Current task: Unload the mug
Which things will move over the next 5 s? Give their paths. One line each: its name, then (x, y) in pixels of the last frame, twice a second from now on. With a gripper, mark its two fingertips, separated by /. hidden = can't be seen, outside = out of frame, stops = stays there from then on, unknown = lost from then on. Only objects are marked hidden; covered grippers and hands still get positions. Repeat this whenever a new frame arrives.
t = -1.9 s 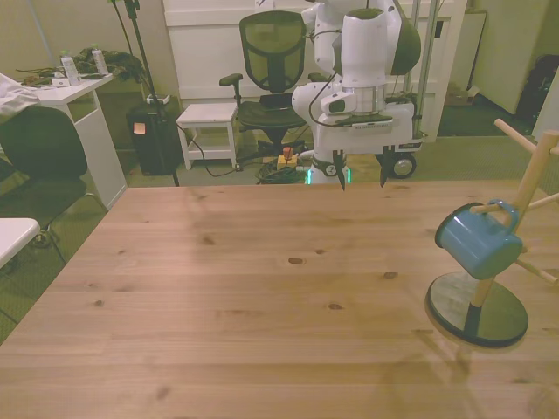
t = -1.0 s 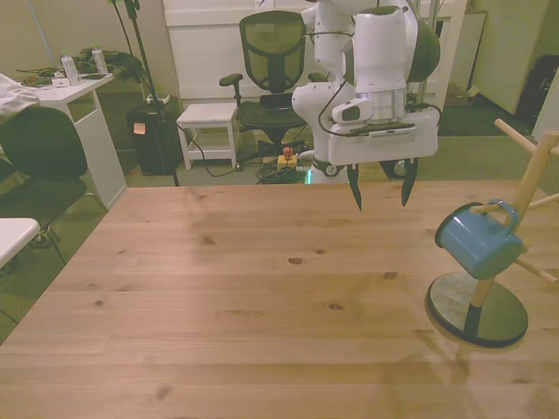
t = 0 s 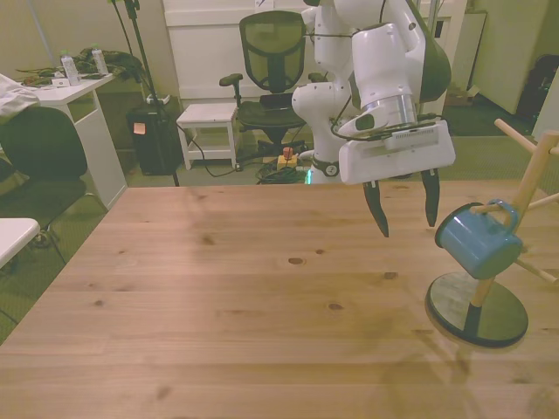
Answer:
blue mug: (480, 239) (480, 239) (480, 239) (480, 239) (480, 239) (477, 237) (481, 239) (480, 237) (481, 226) (482, 216) (473, 206)
gripper: (388, 231)/(430, 222) (400, 224)/(441, 213) (417, 222)/(457, 209) (428, 231)/(467, 216) (434, 249)/(475, 232) (443, 252)/(482, 232) (451, 249)/(478, 234) (458, 242)/(470, 235) (465, 235)/(465, 235) (464, 220)/(464, 220) (449, 215)/(449, 215)

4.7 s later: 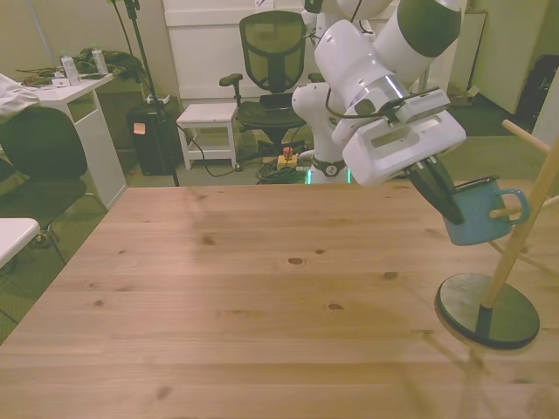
blue mug: (482, 211) (467, 203) (444, 196) (414, 186) (406, 169) (397, 180) (397, 186) (396, 192) (378, 200) (358, 213) (355, 227)
gripper: (458, 216)/(458, 216) (440, 212)/(440, 212) (418, 200)/(418, 200) (390, 188)/(390, 188) (385, 173)/(385, 173) (379, 184)/(379, 184) (377, 194)/(377, 194) (379, 214)/(379, 214) (363, 208)/(363, 208) (340, 218)/(340, 218) (337, 235)/(337, 235)

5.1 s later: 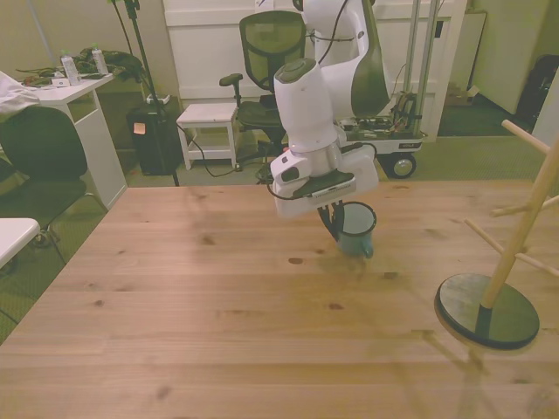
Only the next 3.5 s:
blue mug: (355, 230) (352, 234) (349, 238) stops
gripper: (338, 238)/(338, 238) (329, 255)/(329, 255) (329, 255)/(329, 255) (322, 256)/(339, 252) (316, 256)/(346, 248) (312, 254)/(348, 245) (319, 233)/(355, 222) (328, 213)/(361, 201)

